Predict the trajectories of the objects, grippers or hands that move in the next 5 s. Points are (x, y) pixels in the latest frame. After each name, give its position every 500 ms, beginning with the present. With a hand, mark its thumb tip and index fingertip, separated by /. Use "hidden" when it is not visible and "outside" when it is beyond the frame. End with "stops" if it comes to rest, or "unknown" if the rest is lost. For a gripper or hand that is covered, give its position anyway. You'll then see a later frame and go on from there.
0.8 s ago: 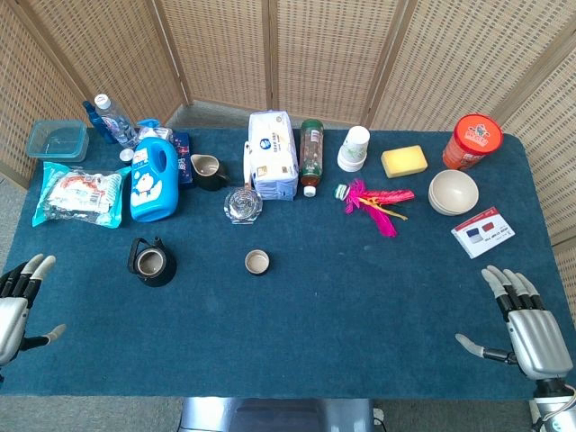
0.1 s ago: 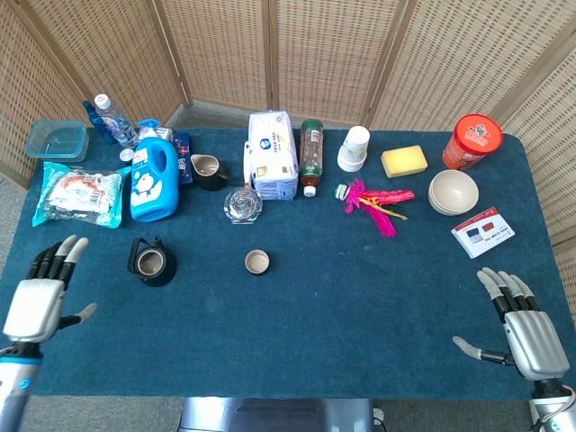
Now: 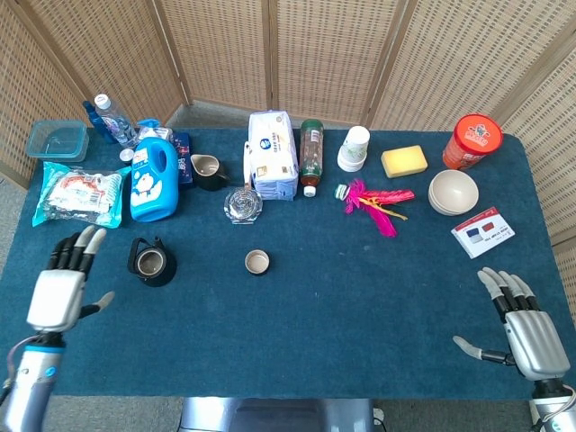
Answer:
black teapot with handle: (153, 263) (153, 263) (153, 263) (150, 258) (139, 246) (133, 239) stops
left hand: (112, 293)/(104, 230) (149, 283)/(159, 224) (161, 276)/(177, 227) (158, 268)/(176, 222) (131, 249)/(139, 202) (105, 248)/(102, 191) (99, 253)/(94, 193) (115, 238)/(102, 188) (123, 240)/(111, 196) (126, 243)/(115, 202) (125, 234)/(120, 205)
right hand: (455, 337)/(479, 273) (455, 338)/(478, 273) (455, 339)/(478, 273) (451, 345)/(471, 277) (449, 348)/(468, 279) (447, 348)/(466, 280) (441, 352)/(457, 284) (438, 351)/(453, 285) (437, 351)/(452, 285) stops

